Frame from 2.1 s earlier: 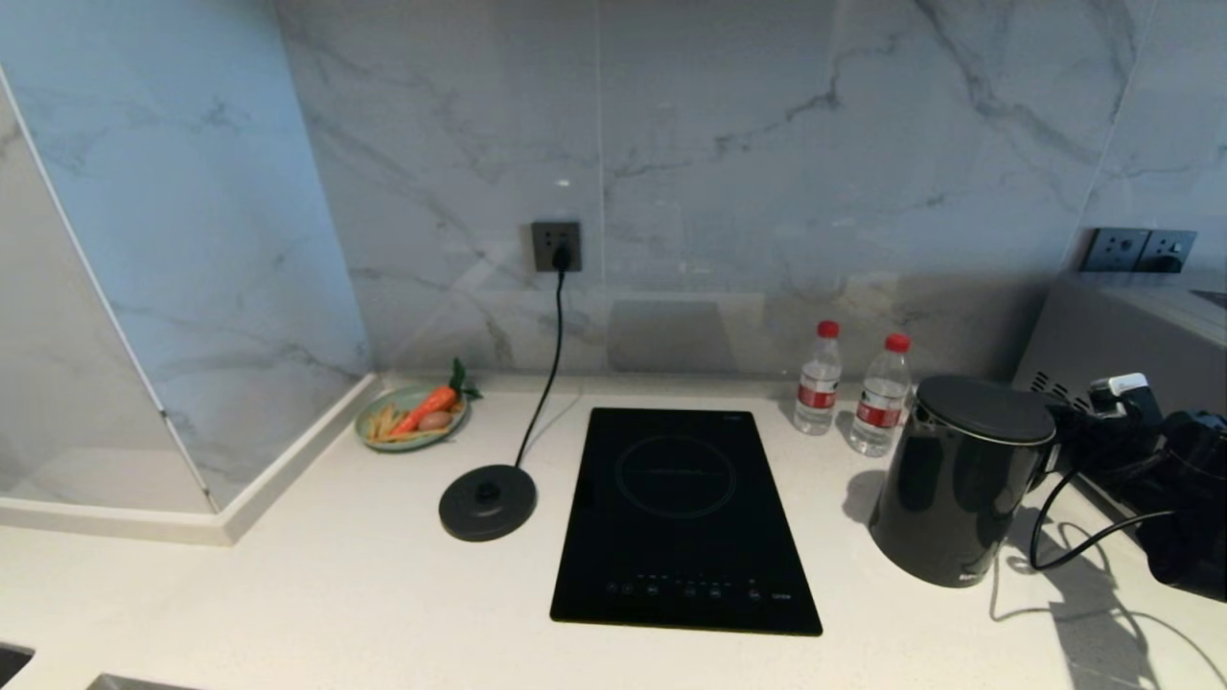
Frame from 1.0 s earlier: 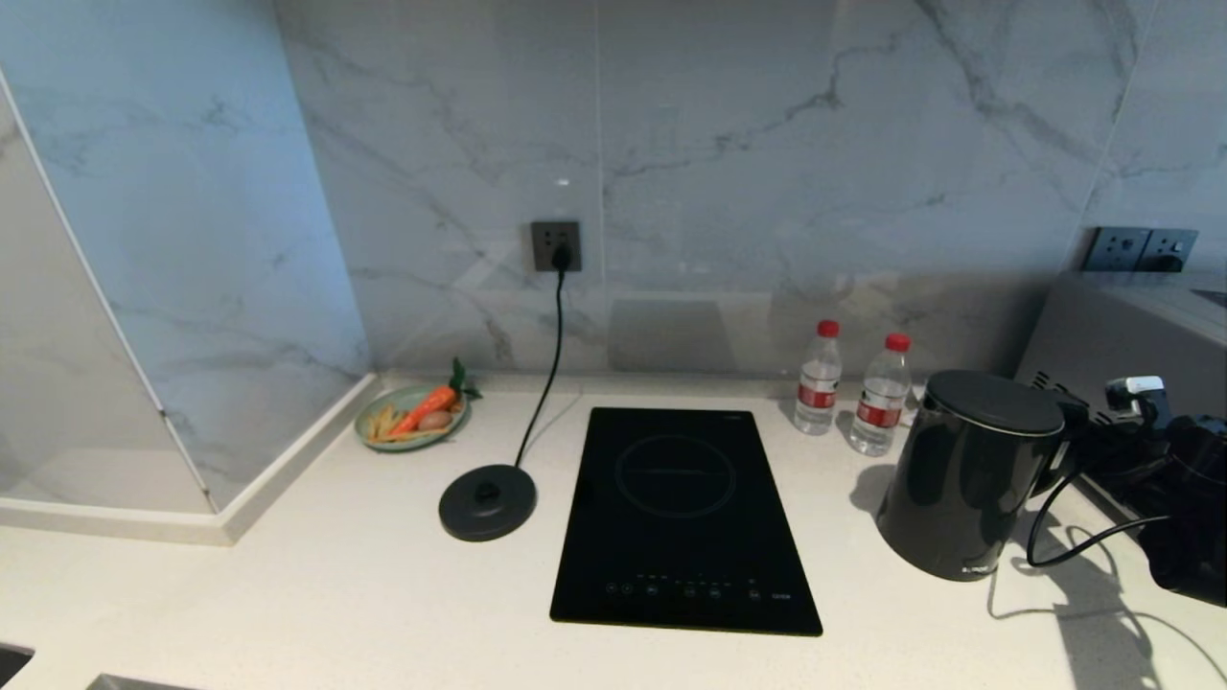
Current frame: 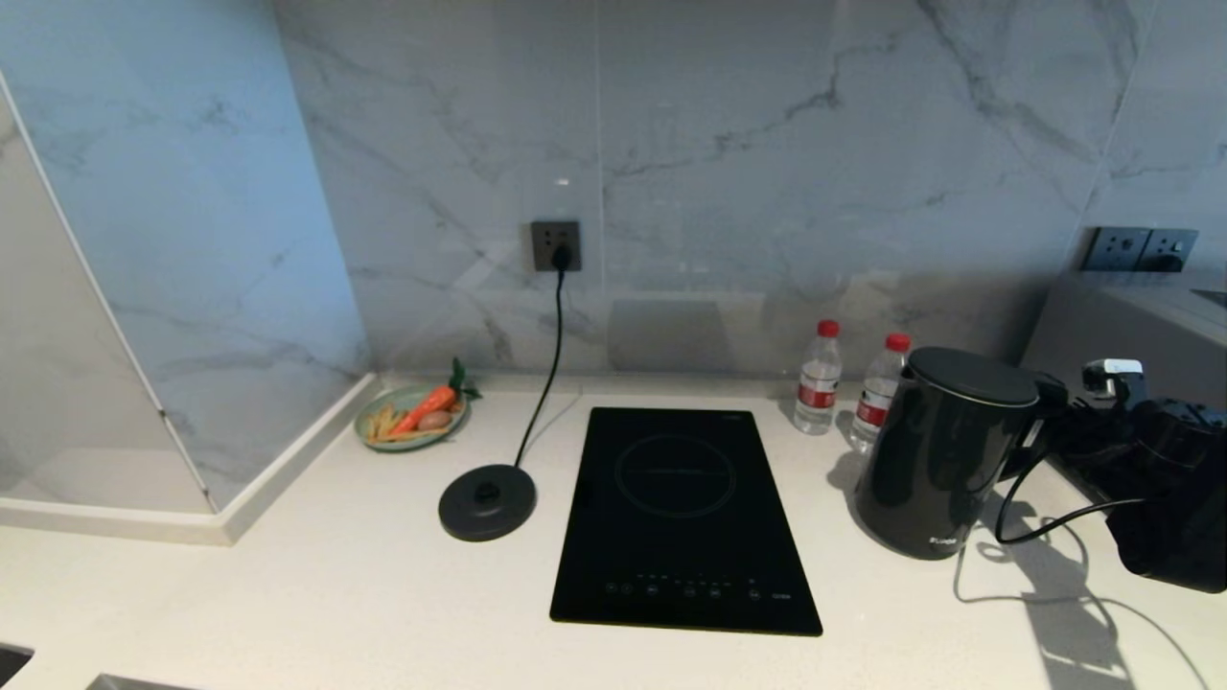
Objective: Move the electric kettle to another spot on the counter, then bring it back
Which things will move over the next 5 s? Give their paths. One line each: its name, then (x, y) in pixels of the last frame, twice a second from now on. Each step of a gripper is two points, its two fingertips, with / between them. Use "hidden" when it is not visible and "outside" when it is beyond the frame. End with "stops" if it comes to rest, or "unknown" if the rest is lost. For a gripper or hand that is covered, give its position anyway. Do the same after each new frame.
black electric kettle: (945, 450) (916, 429) (873, 374) (808, 336) (740, 314) (686, 329) (671, 325) (660, 322) (653, 324) (649, 329) (644, 333)
robot's right gripper: (1031, 372)/(1033, 372) (1001, 340)/(1004, 339) (963, 287)/(966, 286) (890, 249)/(892, 249) (823, 226)/(825, 226) (764, 241)/(766, 241) (745, 234)/(748, 234) (739, 226)/(742, 225) (739, 225)/(741, 225) (739, 229)/(741, 229) (731, 233)/(733, 232)

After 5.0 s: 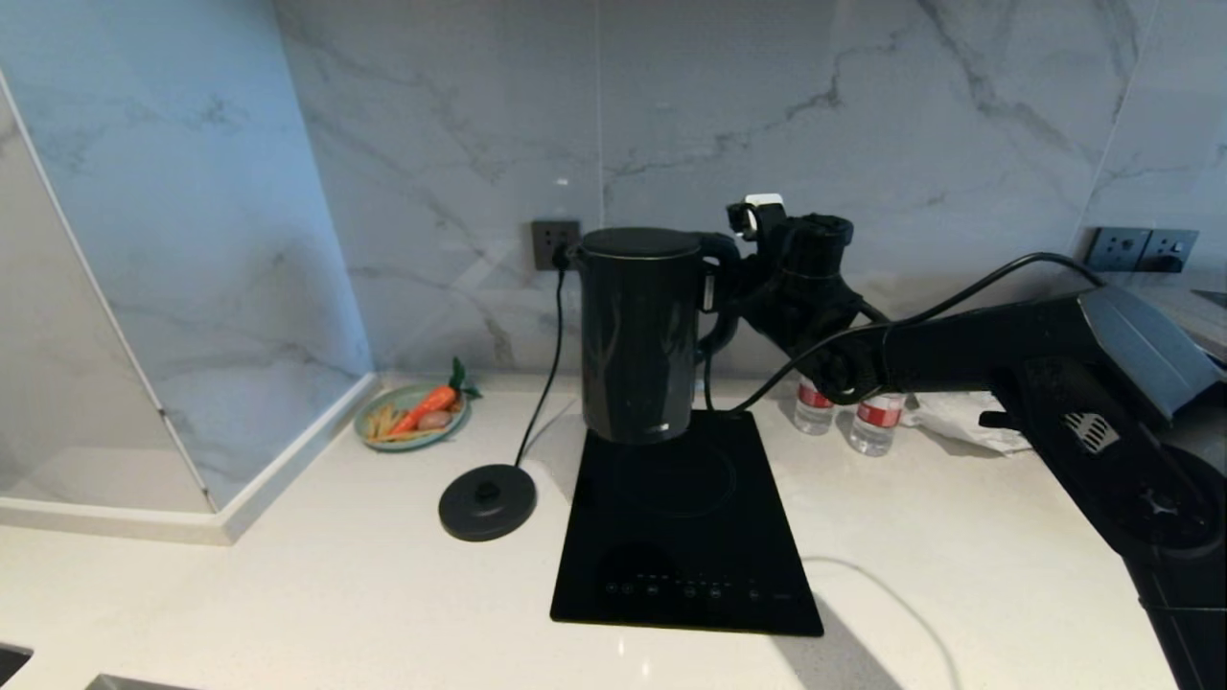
black electric kettle: (644, 333) (639, 336) (634, 337) (635, 332) (641, 326) (648, 320) (641, 321) (640, 325) (648, 334) (639, 351) (620, 376)
round black kettle base: (487, 502) (487, 502) (486, 502) (492, 501) (512, 497) (532, 493) (571, 489) (598, 487) stops
robot's right gripper: (731, 233)/(733, 232) (719, 236)/(722, 236) (726, 233)/(729, 233) (728, 234)/(730, 234) (728, 229)/(731, 229) (731, 226)/(733, 226) (732, 224)/(734, 223) (736, 227)/(738, 226) (740, 236)/(742, 235) (724, 254)/(726, 253) (694, 282)/(697, 281)

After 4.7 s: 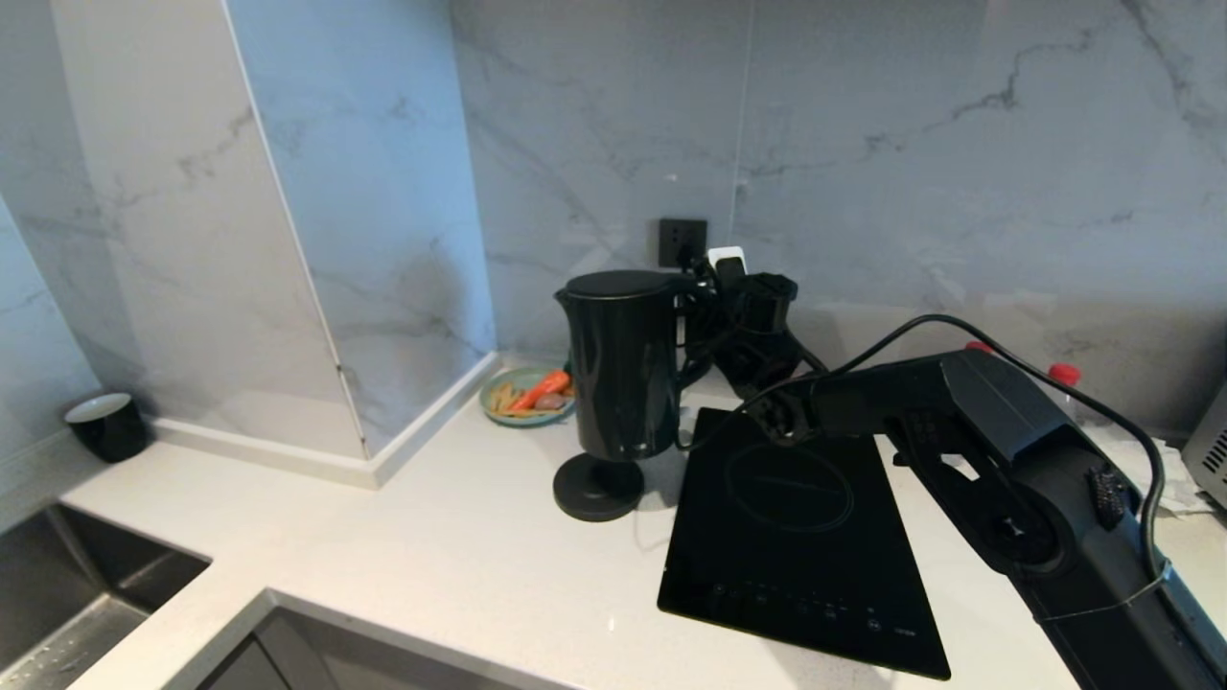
black electric kettle: (629, 362) (615, 388) (616, 400) (618, 383) (620, 371) (621, 357) (608, 374) (600, 386) stops
robot's right gripper: (706, 267)/(709, 267) (687, 289)/(689, 289) (688, 301)/(690, 300) (691, 284)/(694, 283) (694, 275)/(697, 274) (697, 260)/(699, 259) (677, 277)/(680, 277) (672, 295)/(675, 295) (661, 308)/(664, 308) stops

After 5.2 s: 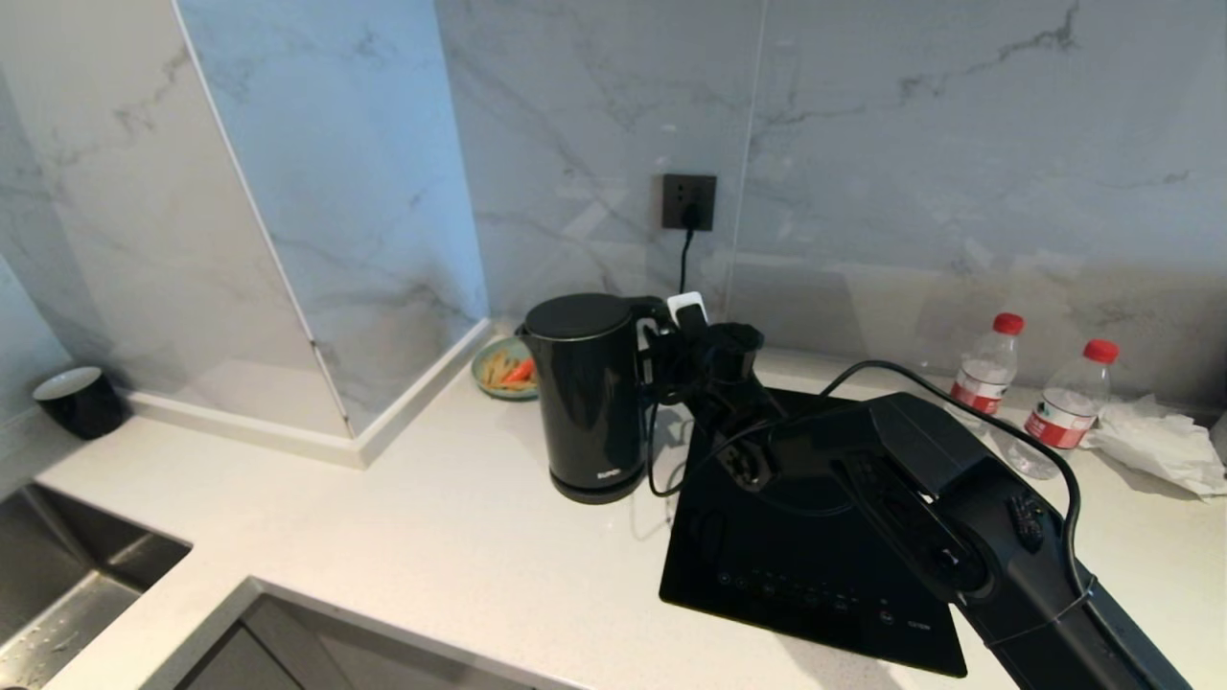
black electric kettle: (592, 391) (598, 387) (600, 387) (600, 387) (614, 382) (617, 381) (624, 379) (635, 371) (635, 374) stops
round black kettle base: (596, 468) (601, 466) (603, 464) (604, 464) (617, 459) (622, 456) (628, 451) (634, 447) (635, 447) hidden hidden
robot's right gripper: (670, 303)/(673, 302) (679, 299)/(682, 298) (683, 298)/(685, 297) (668, 301)/(671, 300) (692, 294)/(694, 293) (695, 287)/(697, 286) (701, 288)/(704, 287) (719, 277)/(721, 277) (713, 293)/(715, 293) (715, 301)/(718, 301) (717, 309)/(719, 309)

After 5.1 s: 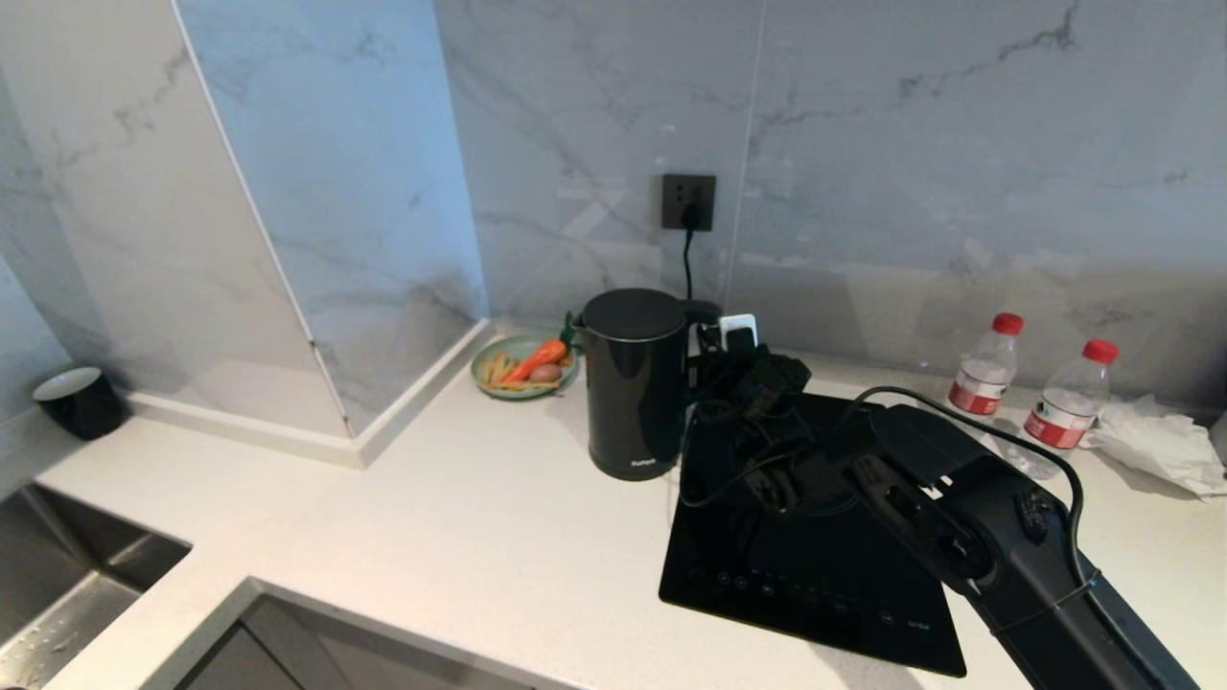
robot's right gripper: (717, 309)/(719, 309) (718, 309)/(720, 308) (722, 301)/(724, 301) (722, 305)/(724, 305) (731, 312)/(733, 312) (736, 333)/(738, 333) (739, 347)/(742, 347) (777, 421)/(780, 420) (832, 418)/(835, 418) (812, 409)/(814, 408) (793, 391)/(795, 391)

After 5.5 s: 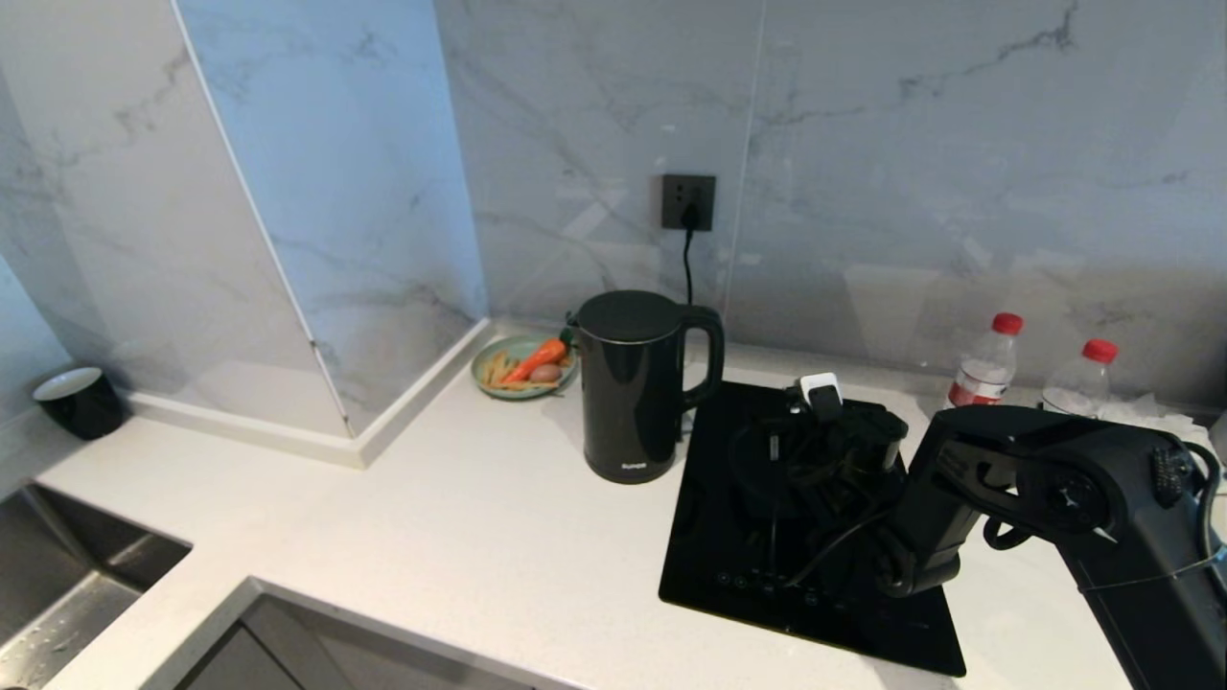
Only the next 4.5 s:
robot's right gripper: (793, 382)/(795, 381) (782, 388)/(784, 388) (782, 387)/(784, 387) (779, 387)/(781, 387) (777, 380)/(780, 379) (754, 414)/(756, 414) (758, 396)/(760, 396) (744, 387)/(746, 386) stops

